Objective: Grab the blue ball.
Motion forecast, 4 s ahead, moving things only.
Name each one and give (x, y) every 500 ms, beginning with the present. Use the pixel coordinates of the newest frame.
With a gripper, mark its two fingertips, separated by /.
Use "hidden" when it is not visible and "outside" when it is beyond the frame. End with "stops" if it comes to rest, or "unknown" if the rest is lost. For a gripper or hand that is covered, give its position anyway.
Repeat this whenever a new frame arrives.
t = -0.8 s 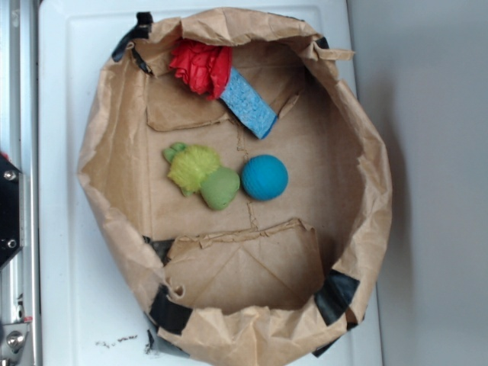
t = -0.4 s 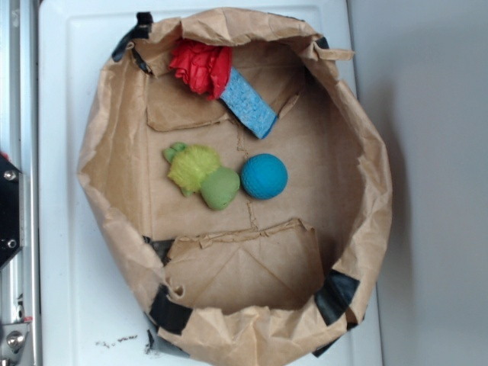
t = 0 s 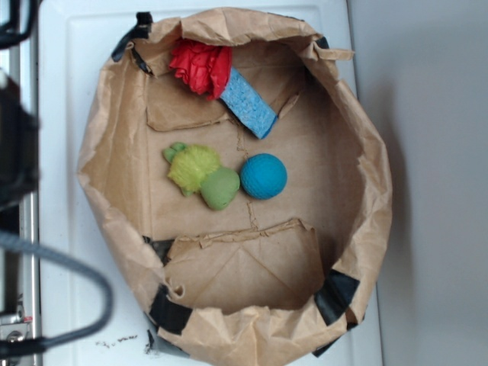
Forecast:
blue ball: (264, 177) (264, 177) (264, 177) (264, 177) (264, 177) (265, 180) (257, 183) (246, 185) (235, 188)
black robot gripper: outside outside (172, 107)/(174, 217) (210, 104)/(210, 203) (251, 116)/(250, 196) (266, 145)/(266, 203) (260, 151)/(262, 205) (252, 150)/(256, 203) (244, 149)/(250, 202)

